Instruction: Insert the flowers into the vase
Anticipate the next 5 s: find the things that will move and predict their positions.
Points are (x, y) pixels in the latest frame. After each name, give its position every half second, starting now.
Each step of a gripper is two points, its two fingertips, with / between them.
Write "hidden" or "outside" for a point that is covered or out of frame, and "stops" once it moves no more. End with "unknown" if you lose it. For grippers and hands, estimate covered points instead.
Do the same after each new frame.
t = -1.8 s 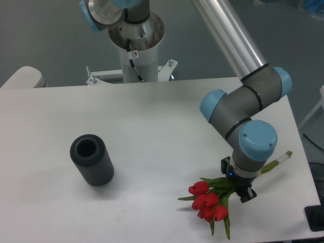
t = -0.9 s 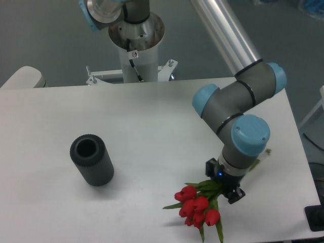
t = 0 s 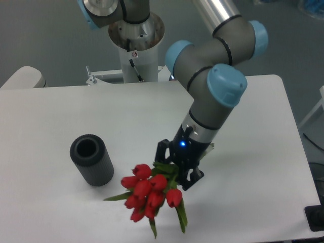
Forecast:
red tulip bouquet: (155, 188) (130, 174) (108, 156) (95, 133) (81, 118) (72, 114) (72, 114) (71, 113) (70, 114) (71, 118) (76, 124)
gripper: (164, 182)/(164, 182) (138, 175)/(138, 175) (110, 165)/(110, 165) (90, 147)/(90, 147) (70, 134)/(70, 134) (60, 134)/(60, 134) (60, 131)/(60, 130) (60, 132)/(59, 130) (61, 133)/(60, 131) (60, 136)/(58, 133) (68, 143)/(66, 138)

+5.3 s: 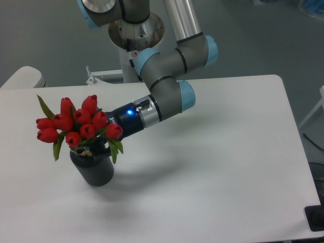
red tulip bouquet: (79, 129) (77, 132) (80, 140) (83, 140) (77, 140) (75, 132) (76, 129) stops
dark ribbed cylindrical vase: (92, 160) (92, 160) (92, 160) (98, 157) (100, 157) stops
gripper: (73, 150)/(70, 142) (76, 154)/(71, 143) (81, 158)/(71, 136) (92, 161)/(79, 133) (107, 163)/(92, 136) (119, 157)/(103, 132) (143, 151)/(123, 128) (182, 147)/(158, 128) (226, 161)/(199, 143) (254, 182)/(229, 163) (250, 194)/(229, 171)

